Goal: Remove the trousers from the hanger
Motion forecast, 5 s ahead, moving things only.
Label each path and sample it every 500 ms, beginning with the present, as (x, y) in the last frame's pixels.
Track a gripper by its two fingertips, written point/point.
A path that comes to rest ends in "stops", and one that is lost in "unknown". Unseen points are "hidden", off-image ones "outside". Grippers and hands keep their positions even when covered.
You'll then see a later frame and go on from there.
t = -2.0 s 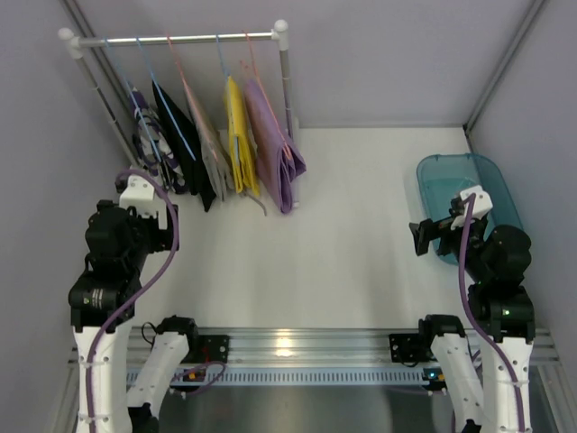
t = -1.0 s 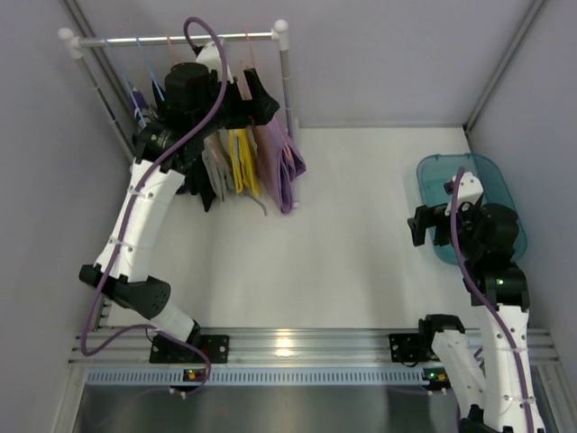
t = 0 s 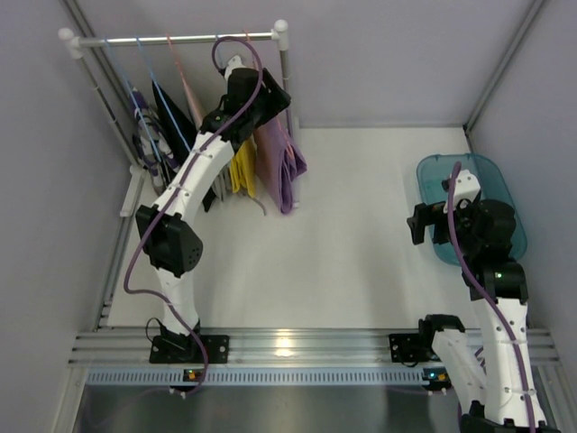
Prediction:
purple trousers: (276, 149) (278, 151) (272, 144) (272, 151) (281, 185) (314, 205) (330, 199) (338, 197) (340, 195) stops
pink wire hanger: (266, 97) (273, 97) (269, 90) (270, 101) (282, 140) (316, 156) (336, 144) (344, 140) (348, 140) stops
robot's left gripper: (270, 111)/(288, 98) (286, 99)/(287, 98) (283, 91)/(284, 91) (277, 82)/(278, 82) (298, 140)/(299, 140) (336, 164)/(336, 164) (357, 144)/(358, 144) (366, 140)/(367, 140) (370, 140)/(370, 140) (372, 141)/(372, 141) (375, 141)/(375, 141)
robot's right gripper: (409, 219)/(444, 209) (410, 219)/(445, 209) (408, 218)/(443, 207) (405, 215)/(439, 203) (405, 213)/(441, 195) (398, 212)/(431, 195) (395, 214)/(428, 198) (362, 219)/(390, 196) (356, 209)/(386, 187) (355, 200)/(386, 180) (355, 187)/(388, 171)

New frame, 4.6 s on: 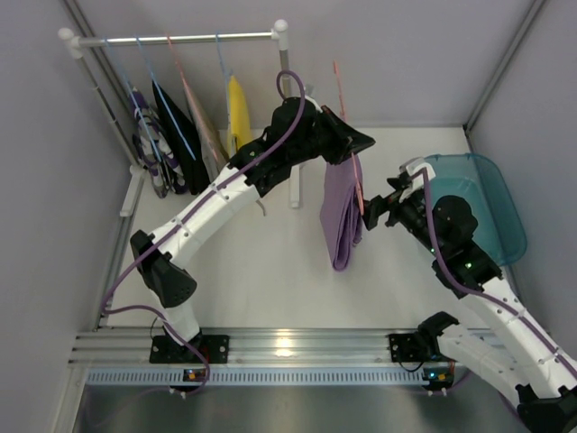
purple trousers: (342, 194) (344, 193) (347, 191) (353, 186) (370, 174) (404, 160) (463, 176) (503, 200) (509, 215) (497, 214) (483, 212)
pink wire hanger: (350, 141) (351, 141) (352, 143) (348, 147) (342, 153) (339, 168) (331, 179) (324, 183) (321, 182) (307, 186) (291, 190)
robot's left gripper: (372, 141)/(373, 141) (375, 141)/(375, 141) (376, 141)/(377, 141) (372, 145)/(372, 145) (358, 157)/(359, 157) (353, 172)/(354, 172) (345, 188)/(345, 188) (335, 190)/(336, 190) (334, 190)/(334, 190) (333, 191)/(333, 191) (312, 194)/(312, 194)
robot's right gripper: (355, 198)/(387, 179) (356, 185)/(388, 170) (357, 180)/(384, 171) (370, 166)/(371, 166) (392, 139)/(393, 139) (428, 123)/(429, 123) (513, 107)/(514, 108) (525, 171)/(526, 171) (539, 171)/(541, 171) (469, 170)/(470, 170) (443, 160)/(479, 151)

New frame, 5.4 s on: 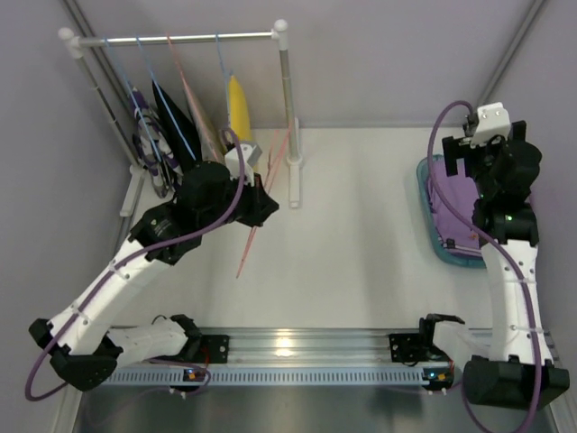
pink wire hanger: (265, 196) (235, 146) (260, 113) (264, 102) (269, 97) (279, 95) (274, 93) (277, 91) (275, 94) (269, 97) (269, 93)
robot's left gripper: (276, 205)/(277, 205) (254, 153)/(254, 152) (276, 122)/(276, 122) (279, 98)/(280, 98) (282, 106)/(285, 105) (257, 104)/(282, 95) (216, 128)/(242, 126) (214, 114)/(233, 107) (236, 104)/(248, 98) (248, 107)/(253, 103) (251, 105)/(251, 105)
robot's right gripper: (454, 148)/(499, 138) (446, 153)/(490, 144) (445, 153)/(489, 145) (441, 156)/(484, 148) (439, 157)/(482, 149) (437, 158)/(479, 151) (435, 164)/(476, 157) (435, 167)/(476, 160) (433, 171)/(473, 164) stops

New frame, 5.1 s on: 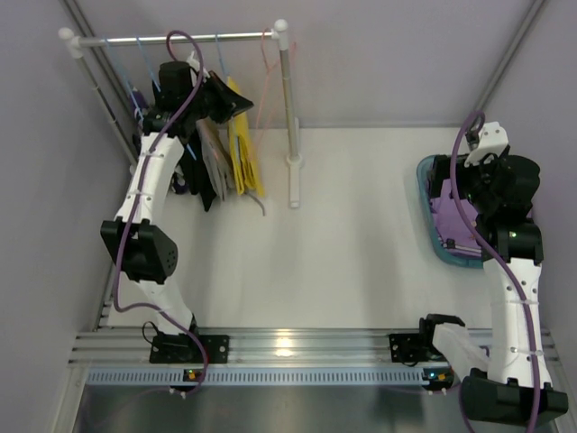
yellow trousers: (243, 140) (229, 135) (234, 176) (241, 222) (259, 237) (293, 221) (326, 205) (343, 197) (341, 198) (348, 193) (354, 187)
blue wire hanger: (230, 99) (212, 104) (213, 148) (217, 196) (240, 210) (284, 191) (328, 172) (352, 162) (358, 159) (356, 158) (352, 157)
robot's left gripper: (251, 103)/(251, 103) (239, 106)/(239, 106) (242, 177)/(243, 177) (243, 219)/(243, 219) (253, 238)/(253, 238) (304, 234)/(304, 234) (359, 186)/(359, 186) (377, 166)/(377, 166) (383, 165)/(383, 165) (388, 164)/(388, 163) (390, 164)/(390, 163)
robot's right gripper: (429, 171)/(469, 164) (427, 172)/(466, 164) (425, 175)/(465, 164) (420, 185)/(459, 172) (416, 188)/(455, 173) (415, 192)/(452, 177) (408, 209)/(444, 194) (388, 215)/(419, 197) (355, 212)/(382, 193) (361, 198)/(378, 189) (368, 189)/(370, 189)

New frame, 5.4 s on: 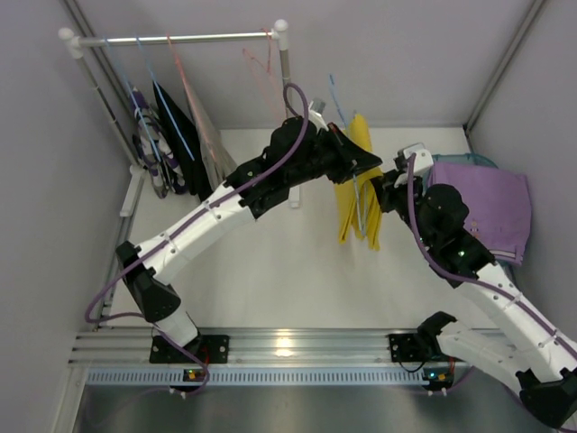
yellow trousers: (359, 182) (385, 173) (418, 166) (490, 179) (513, 205) (498, 216) (489, 214) (479, 203) stops
blue wire hanger: (350, 157) (349, 170) (346, 185) (347, 197) (340, 189) (333, 178) (333, 174) (331, 169) (313, 175) (236, 167) (212, 148)
robot's left gripper: (380, 161)/(380, 161) (360, 171)/(361, 171) (354, 195)/(355, 195) (355, 214)/(355, 214) (342, 200)/(343, 200) (334, 195)/(335, 195) (336, 196)/(337, 196) (336, 189)/(336, 190) (320, 194)/(320, 195) (248, 190)/(249, 190) (219, 172)/(219, 172)
robot's right gripper: (374, 174)/(375, 173) (399, 165)/(401, 164) (445, 143)/(448, 142) (540, 136)/(543, 137) (553, 184)/(556, 185) (524, 195)/(526, 195) (508, 179)/(509, 178) (478, 161)/(479, 160) (457, 159)/(493, 146) (475, 131)/(526, 121) (459, 143)/(505, 133)

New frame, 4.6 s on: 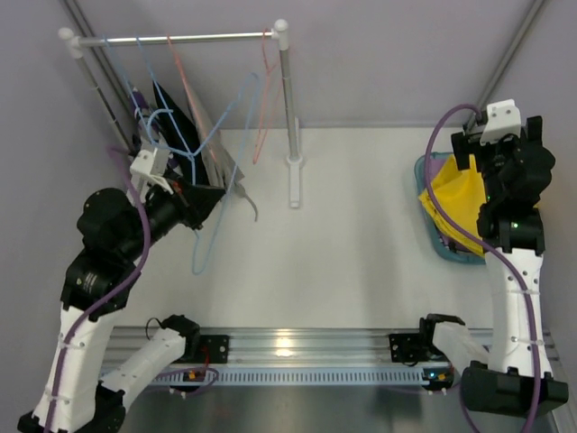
blue wire hanger: (211, 164) (212, 143) (227, 116) (238, 101) (245, 92) (252, 93) (255, 95) (258, 97) (261, 97) stops
robot's left gripper: (224, 188)/(225, 189) (223, 154)/(223, 154) (239, 125)/(239, 125) (241, 113)/(242, 113) (251, 104)/(251, 104) (254, 104)/(255, 104) (235, 105)/(266, 108) (194, 131)/(231, 135) (190, 126)/(223, 117) (181, 111)/(209, 98) (191, 113)/(210, 104)
robot's right gripper: (468, 137)/(517, 127) (459, 144)/(505, 134) (462, 145)/(511, 135) (458, 149)/(506, 138) (456, 154)/(503, 144) (455, 159)/(501, 149) (454, 160)/(501, 151) (454, 158)/(501, 149) (451, 161)/(497, 153) (451, 163)/(497, 155) (449, 167)/(494, 158)

